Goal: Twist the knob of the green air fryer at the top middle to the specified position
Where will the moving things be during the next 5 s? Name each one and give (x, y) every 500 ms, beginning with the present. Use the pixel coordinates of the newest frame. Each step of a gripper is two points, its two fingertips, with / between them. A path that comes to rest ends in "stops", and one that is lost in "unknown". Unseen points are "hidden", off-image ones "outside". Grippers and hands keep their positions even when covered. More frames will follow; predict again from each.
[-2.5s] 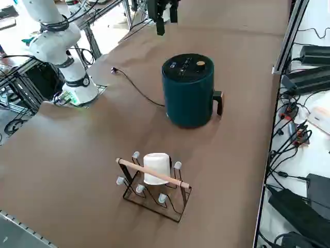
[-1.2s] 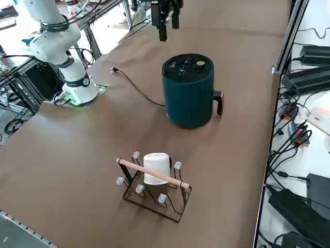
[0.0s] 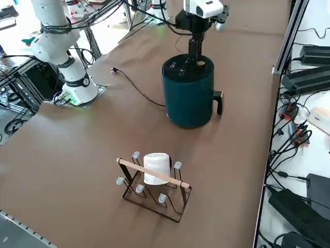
gripper: (194, 67)/(199, 55) (196, 71)/(201, 58) (197, 70)/(204, 57) (196, 70)/(206, 58) (196, 68)/(207, 57) (195, 68)/(207, 57) (195, 69)/(207, 59) (196, 71)/(206, 61) stops

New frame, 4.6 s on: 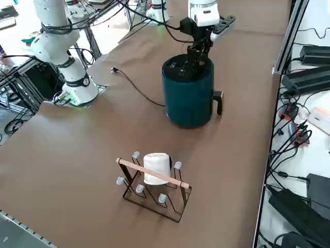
gripper: (197, 71)/(205, 63) (197, 71)/(205, 63) (198, 70)/(205, 63) (198, 70)/(204, 64) (198, 70)/(204, 64) (198, 70)/(204, 64) (199, 70)/(203, 64) (200, 70)/(202, 64) (200, 70)/(201, 64) stops

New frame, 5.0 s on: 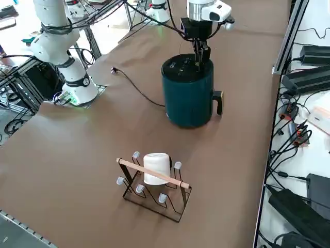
gripper: (202, 70)/(198, 64) (202, 70)/(197, 65) (203, 70)/(197, 65) (203, 70)/(196, 66) (203, 70)/(196, 66) (203, 72)/(194, 67) (206, 73)/(190, 64) (206, 71)/(191, 62) (200, 59)/(189, 49) (188, 46)/(187, 34) (177, 39)/(186, 28)

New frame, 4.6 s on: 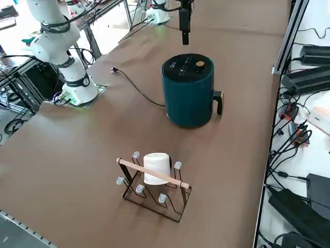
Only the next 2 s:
gripper: (185, 44)/(188, 32) (173, 37)/(185, 25) (159, 27)/(176, 16) (150, 29)/(166, 18) (150, 31)/(165, 20)

